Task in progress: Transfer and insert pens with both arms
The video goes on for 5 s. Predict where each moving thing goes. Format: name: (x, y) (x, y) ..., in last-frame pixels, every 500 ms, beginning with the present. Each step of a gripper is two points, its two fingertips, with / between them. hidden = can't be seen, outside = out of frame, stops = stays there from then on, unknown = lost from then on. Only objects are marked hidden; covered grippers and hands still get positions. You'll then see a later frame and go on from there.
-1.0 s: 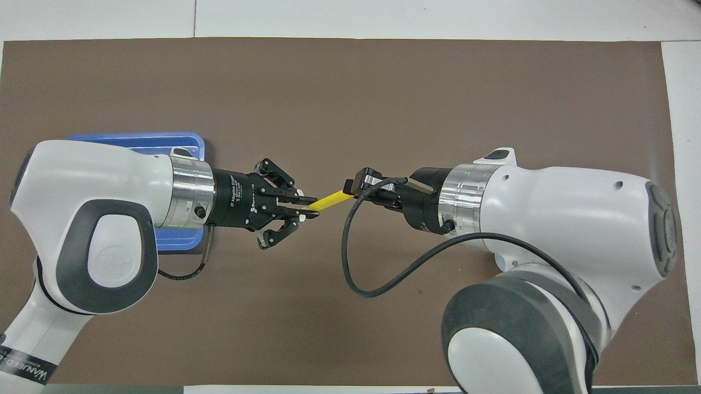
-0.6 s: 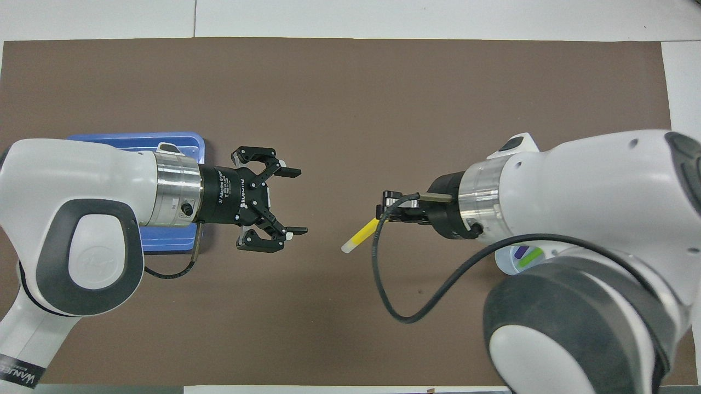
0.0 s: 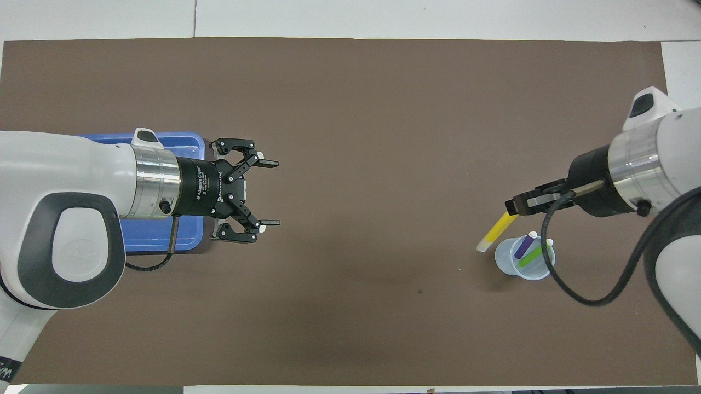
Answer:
yellow pen: (497, 231) (518, 243) (524, 249) stops
robot's left gripper: (272, 166)/(270, 219) (236, 177)/(210, 219) (165, 173)/(115, 197) (137, 176)/(76, 178) (146, 178)/(90, 180) (133, 179)/(74, 182) stops
robot's right gripper: (542, 202)/(534, 205) (532, 217)/(525, 221) (530, 225)/(524, 230) (537, 216)/(514, 233) (608, 201)/(562, 231) (680, 182)/(622, 208) (683, 175)/(622, 195) (696, 184)/(632, 196) (691, 185)/(627, 193) stops

